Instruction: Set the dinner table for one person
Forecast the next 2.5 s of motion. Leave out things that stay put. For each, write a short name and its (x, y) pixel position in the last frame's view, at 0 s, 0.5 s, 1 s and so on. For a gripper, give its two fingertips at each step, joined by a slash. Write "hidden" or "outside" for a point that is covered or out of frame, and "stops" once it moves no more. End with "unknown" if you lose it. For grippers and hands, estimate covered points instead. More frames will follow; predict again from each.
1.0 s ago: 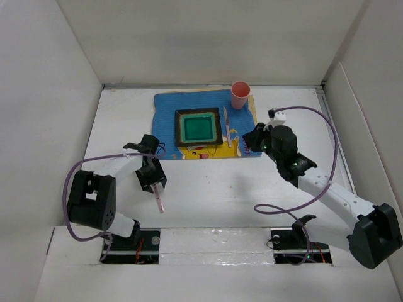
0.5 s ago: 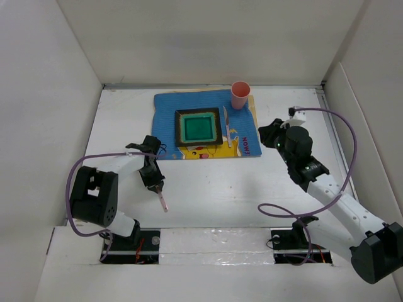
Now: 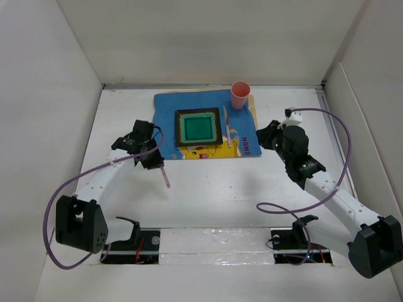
pink-handled fork: (162, 169) (167, 129) (164, 128) stops
robot's left gripper: (160, 166)/(163, 164) (167, 128)/(170, 127) (163, 127)/(166, 127) (164, 132)/(167, 132) (159, 133)/(167, 133) (150, 105)/(166, 101)
robot's right gripper: (257, 131)/(260, 131) (248, 136)/(251, 136) (246, 137)/(249, 138) (245, 138)/(248, 138) (246, 137)/(250, 138) (258, 134)/(258, 134)

